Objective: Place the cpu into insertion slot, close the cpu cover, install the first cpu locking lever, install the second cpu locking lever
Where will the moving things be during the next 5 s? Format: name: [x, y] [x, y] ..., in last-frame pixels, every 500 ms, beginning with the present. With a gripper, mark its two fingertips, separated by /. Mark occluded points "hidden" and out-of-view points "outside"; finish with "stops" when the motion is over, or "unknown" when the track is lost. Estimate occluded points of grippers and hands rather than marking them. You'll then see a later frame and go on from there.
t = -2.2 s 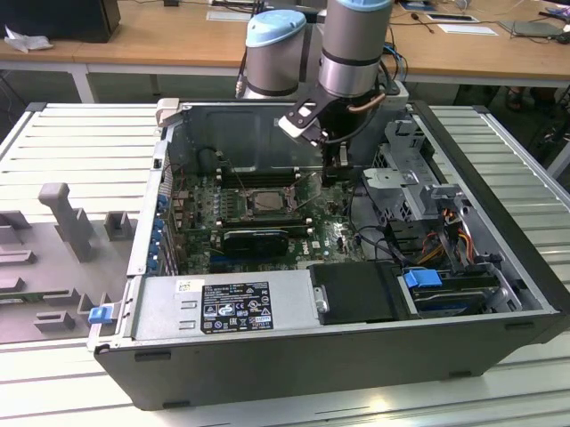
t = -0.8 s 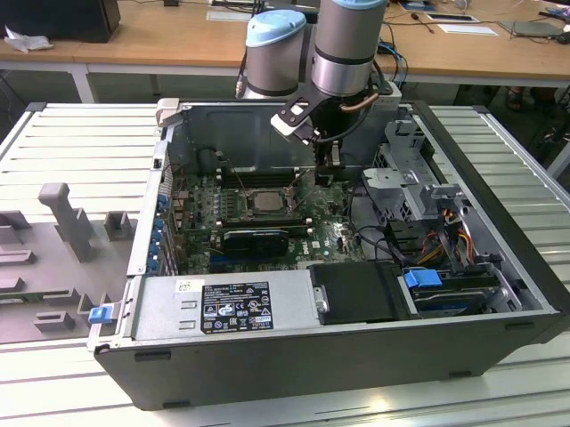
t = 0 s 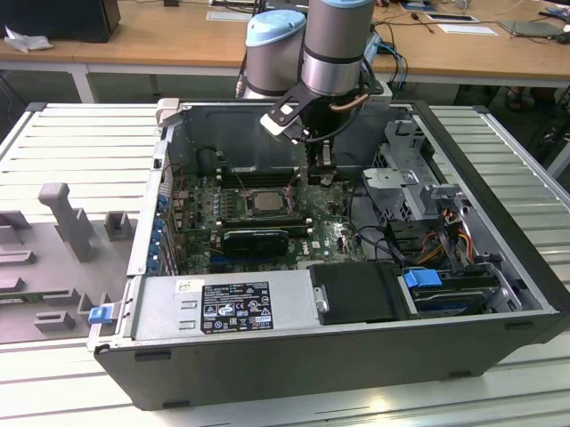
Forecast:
metal cpu cover: [295, 187] [293, 186] [292, 186] [290, 185] [289, 185] [279, 193] [269, 201] stops
gripper: [312, 185]/[312, 185] [305, 185]/[305, 185] [303, 185]/[303, 185] [302, 185]/[301, 185] [300, 185]/[300, 185] [296, 185]/[296, 185] [295, 185]/[295, 185] stops

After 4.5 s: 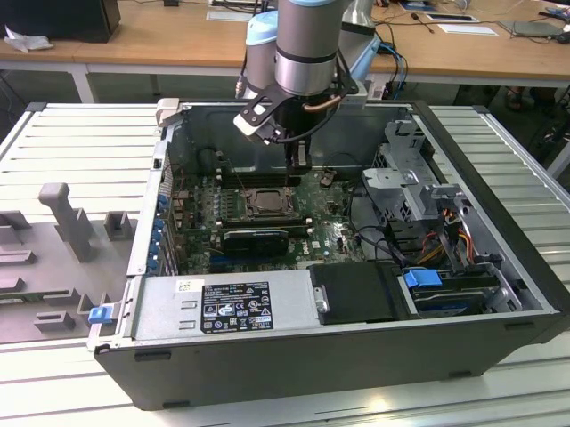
gripper: [293, 185]/[292, 185] [291, 185]/[291, 185] [288, 186]/[288, 185] [283, 186]/[283, 186] [279, 187]/[279, 187] [274, 187]/[274, 187] [271, 187]/[271, 187] [270, 185]/[270, 185] [271, 179]/[271, 179] [271, 173]/[271, 172] [270, 173]/[270, 172]

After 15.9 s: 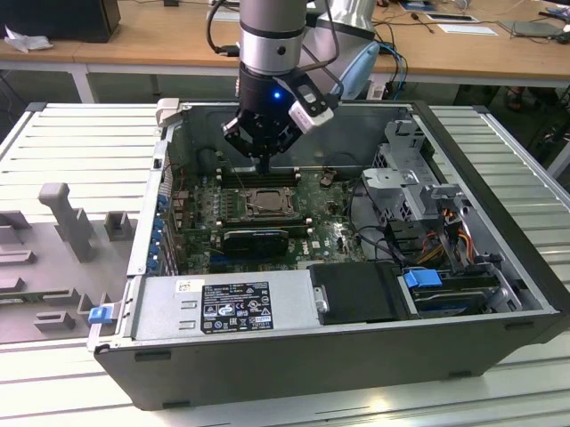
cpu locking lever: [237, 175] [237, 175] [237, 175] [237, 175] [237, 175] [237, 175] [245, 177] [255, 179] [264, 181] stops
gripper: [263, 175]/[262, 175] [262, 176]/[262, 176] [251, 177]/[250, 177] [236, 179]/[236, 179] [223, 176]/[223, 176] [221, 170]/[221, 170] [227, 168]/[227, 168] [246, 169]/[246, 169] [255, 170]/[254, 170] [255, 171]/[255, 171] [258, 174]/[258, 174]

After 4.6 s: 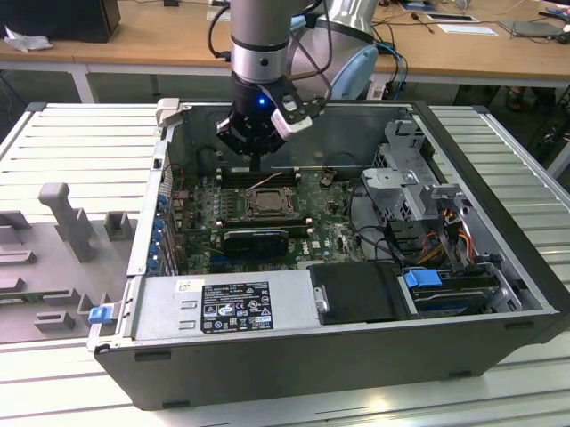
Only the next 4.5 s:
gripper: [255, 172]/[255, 172] [258, 174]/[258, 174] [262, 175]/[262, 175] [265, 177]/[265, 177] [269, 178]/[269, 178] [270, 180]/[269, 180] [271, 181]/[271, 181] [275, 182]/[274, 182] stops

